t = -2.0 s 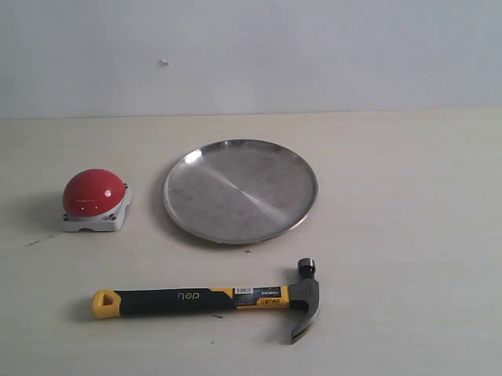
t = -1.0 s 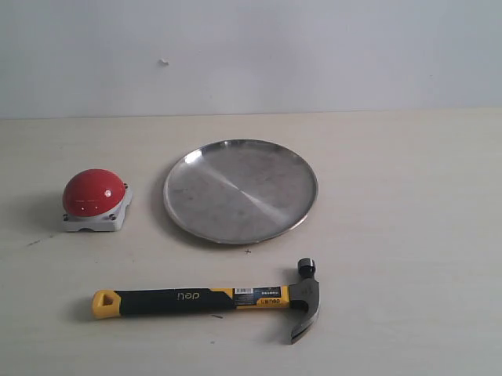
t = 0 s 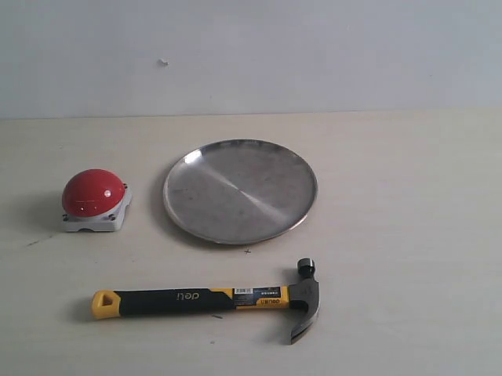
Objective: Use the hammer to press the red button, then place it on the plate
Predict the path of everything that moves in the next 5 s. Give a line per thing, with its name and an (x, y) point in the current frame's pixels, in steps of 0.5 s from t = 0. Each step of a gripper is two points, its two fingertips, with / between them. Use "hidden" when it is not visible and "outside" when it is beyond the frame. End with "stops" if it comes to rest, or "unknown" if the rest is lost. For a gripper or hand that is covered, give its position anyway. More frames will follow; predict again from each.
black and yellow claw hammer: (210, 300) (210, 300) (210, 300) (210, 300) (210, 300) (212, 296) (216, 287) (246, 216) (272, 144) (260, 131) (237, 128)
robot's left gripper: outside outside outside (206, 222)/(219, 279) (253, 263)/(259, 312) (258, 282)/(260, 326) (259, 293)/(261, 315) (281, 215)/(288, 238) (313, 73)/(340, 86) (255, 82)/(278, 80) (229, 77)/(252, 77)

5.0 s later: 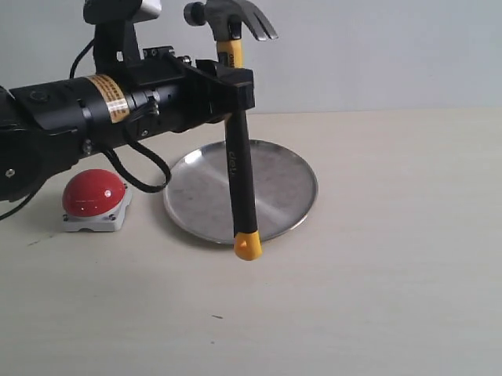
black and yellow claw hammer: (237, 128) (244, 119) (249, 118) (254, 117) (264, 120) (276, 122) (278, 128) (257, 149) (229, 174) (202, 200) (180, 201)
robot's left gripper: (229, 77)/(252, 77) (234, 61)/(258, 59) (231, 82)/(254, 83) (246, 57)/(269, 56) (254, 61)/(277, 58) (273, 57)/(296, 55) (275, 60)/(298, 59) (234, 58)/(279, 70) outside outside outside
robot's right gripper: outside (460, 228)/(461, 228) (266, 245)/(320, 201) (230, 190)/(297, 151) (227, 178)/(290, 151) (245, 175)/(277, 163) (245, 176)/(265, 169) (259, 199)/(278, 193) (256, 237)/(274, 228) (183, 243)/(203, 232) (133, 255)/(152, 244)

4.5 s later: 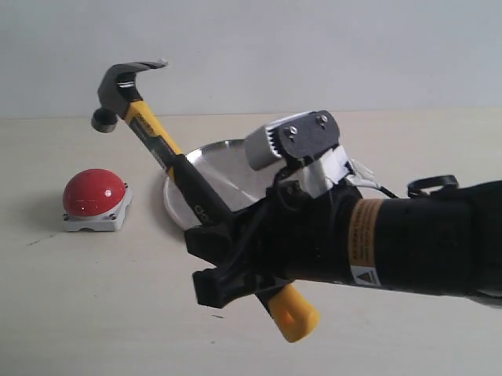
black and yellow claw hammer: (202, 200) (180, 201) (159, 202) (138, 203) (139, 210) (153, 138) (254, 131) (277, 138) (252, 146) (239, 159) (226, 172)
robot's right gripper: (183, 243)/(203, 232) (133, 255)/(152, 244) (130, 221)/(148, 211) (134, 226)/(151, 216) (121, 214)/(139, 204) (133, 170)/(152, 161) (266, 135)/(286, 128) (239, 150)/(252, 153) (240, 174)/(251, 182) (208, 175)/(219, 183) (202, 186)/(215, 193)

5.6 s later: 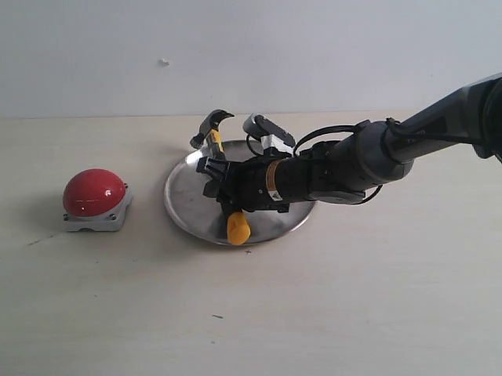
black and yellow claw hammer: (224, 176) (223, 180) (223, 183) stops
robot's right gripper: (204, 190)/(216, 196) (198, 188)/(226, 200) (222, 158)/(257, 166) (279, 154)/(288, 153) (296, 163)/(297, 163) (318, 177)/(318, 177) (341, 223)/(341, 223) (460, 174)/(460, 174) outside outside outside

